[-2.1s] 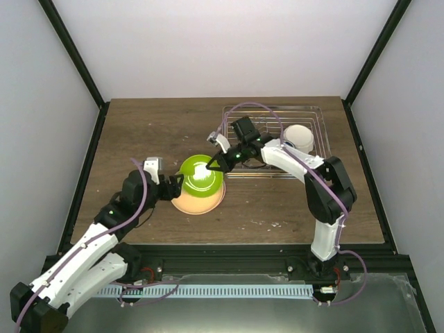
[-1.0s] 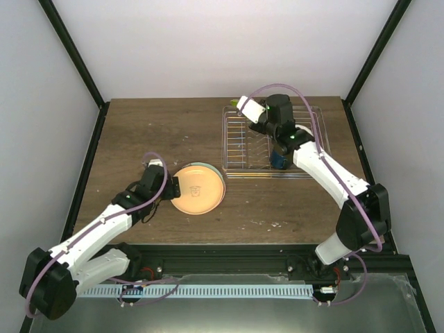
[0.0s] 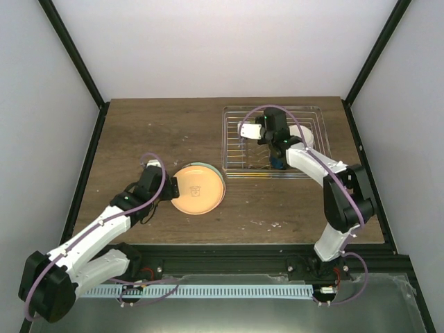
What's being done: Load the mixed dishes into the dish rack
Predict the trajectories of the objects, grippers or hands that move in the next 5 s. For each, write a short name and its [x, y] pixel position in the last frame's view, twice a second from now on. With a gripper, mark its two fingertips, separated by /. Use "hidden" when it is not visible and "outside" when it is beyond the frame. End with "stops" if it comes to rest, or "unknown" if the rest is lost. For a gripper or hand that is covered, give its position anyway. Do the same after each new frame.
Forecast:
orange plate: [197, 190] [197, 190] [197, 190] [197, 190] [197, 190] [197, 182] [195, 180] [195, 181] [196, 181] [198, 180] [200, 180]
robot's left gripper: [152, 183]/[176, 181] [152, 184]/[176, 182] [154, 186]/[177, 184] [160, 190]/[177, 188] [169, 187]/[170, 187] [169, 178]/[169, 178] [164, 175]/[165, 175] [165, 177]/[166, 177] [166, 176]/[167, 176] [166, 175]/[166, 175] [158, 171]/[175, 171]
robot's right gripper: [259, 121]/[259, 120] [258, 124]/[259, 116] [255, 125]/[257, 109] [248, 122]/[258, 114] [253, 131]/[260, 127] [241, 139]/[250, 133] [219, 158]/[225, 151] [218, 161]/[224, 154] [214, 166]/[219, 159] [211, 171]/[214, 167] [215, 164]/[215, 163]

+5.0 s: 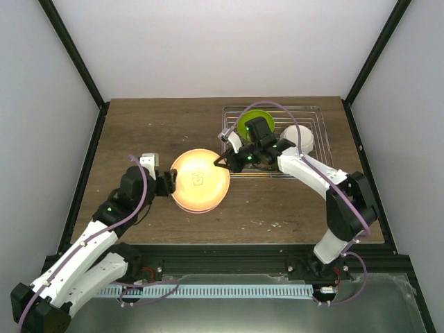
orange plate: [200, 180] [221, 149] [245, 116] [262, 108] [266, 119] [265, 121] [264, 118] [260, 121] [258, 128] stops
robot's left gripper: [158, 171]/[175, 171] [155, 168]/[178, 165] [150, 179]/[174, 175] [150, 181]/[174, 177] [151, 183]/[175, 179] [151, 183]/[174, 179] [151, 182]/[175, 179] [151, 181]/[175, 178] [151, 181]/[175, 178] [154, 183]/[178, 180] [158, 187]/[181, 184]
robot's right gripper: [215, 163]/[215, 163] [227, 136]/[228, 135] [270, 104]/[271, 103] [277, 108]/[278, 107] [273, 116]/[273, 115] [271, 117]/[272, 117] [270, 113]/[271, 112] [263, 116]/[264, 116] [262, 125]/[263, 124] [258, 131]/[264, 119] [235, 139]/[245, 127]

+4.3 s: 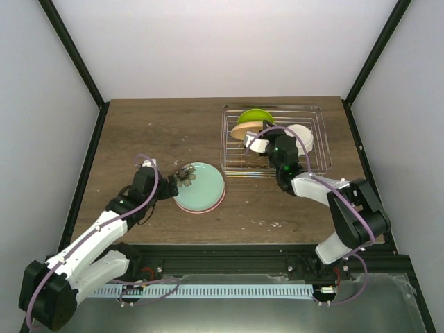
mint plate with flower: [198, 187] [198, 187] [198, 187] [199, 186] [200, 186] [197, 188] [194, 194] [196, 198] [196, 194] [195, 191] [196, 190]
pink plate: [199, 189] [199, 189] [199, 189] [199, 189] [202, 188] [202, 190] [201, 195] [203, 199] stops
robot's left gripper: [152, 182]/[175, 178] [157, 184]/[180, 181] [160, 186]/[181, 184] [172, 186]/[181, 185] [174, 182]/[176, 181] [167, 186]/[168, 185] [169, 188]/[170, 187] [171, 193]/[172, 192] [168, 189]/[169, 188] stops
robot's right gripper: [260, 130]/[264, 121] [242, 141]/[249, 127] [233, 136]/[244, 126] [236, 143]/[247, 133] [236, 145]/[247, 135] [227, 154]/[238, 143] [213, 174]/[222, 164] [213, 177]/[222, 168] [214, 180]/[223, 172] [216, 182]/[227, 175] [211, 187]/[220, 181]

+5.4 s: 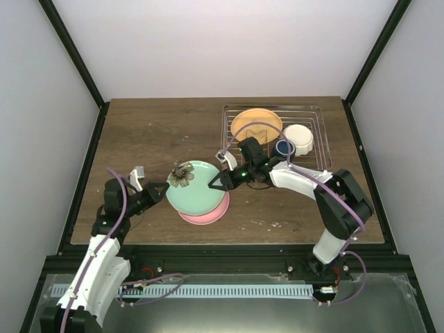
mint plate with flower: [196, 188] [193, 192] [203, 158] [229, 125] [245, 123] [255, 126] [257, 130] [260, 134] [262, 137] [258, 137] [257, 137]
robot's left gripper: [168, 184]/[168, 184] [163, 185]/[172, 180] [152, 184]/[169, 177] [142, 190]/[163, 180] [150, 165]/[174, 163] [170, 160]/[192, 164] [174, 165]/[195, 170] [173, 166]/[194, 171] [173, 167]/[194, 172] [171, 170]/[192, 173] [170, 171]/[191, 173]
robot's right gripper: [209, 186]/[213, 184] [210, 187]/[211, 187] [219, 153]/[220, 152] [247, 124]/[249, 122] [258, 122]/[259, 120] [264, 125]/[265, 122] [268, 129]/[269, 127] [266, 128]/[266, 125] [269, 132]/[270, 130] [262, 135]/[264, 126] [260, 140]/[266, 118]

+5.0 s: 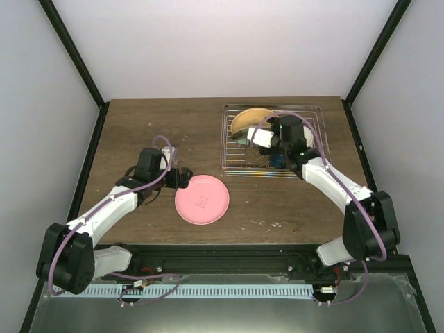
pink plate: [202, 200] [202, 200] [203, 199] [205, 198] [208, 194] [209, 186] [210, 178] [209, 176] [209, 180] [223, 166] [238, 151]
robot's left gripper: [170, 171]/[191, 173] [166, 179]/[188, 179] [169, 195]/[186, 194] [180, 196]/[181, 196] [188, 191]/[189, 191] [186, 184]/[187, 184] [184, 173]/[185, 173] [184, 171]/[184, 171] [178, 170]/[191, 170] [156, 166]/[176, 162] [154, 172]/[175, 166]
robot's right gripper: [260, 140]/[266, 118] [236, 145]/[247, 120] [229, 134]/[244, 118] [229, 136]/[244, 123] [230, 143]/[247, 133] [232, 154]/[246, 147] [229, 163]/[242, 156] [225, 169]/[229, 167] [227, 168]/[228, 167] [235, 146]/[236, 145] [254, 128]/[256, 127]

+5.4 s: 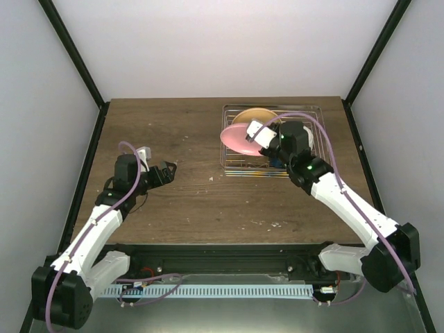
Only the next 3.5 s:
pink plate: [249, 140] [253, 143] [256, 145] [255, 151] stops
robot's left gripper: [155, 171]/[175, 165] [155, 172]/[175, 166] [155, 172]/[175, 166] [155, 173]/[175, 167] [155, 173]/[175, 167] [157, 166]/[177, 160] [156, 155]/[177, 151] [149, 155]/[170, 149]
robot's right gripper: [261, 127]/[262, 126] [261, 129]/[262, 128] [263, 133]/[264, 131] [260, 145]/[260, 144] [256, 159]/[261, 140] [243, 153]/[259, 129] [278, 124]/[301, 120] [287, 131]/[308, 132]

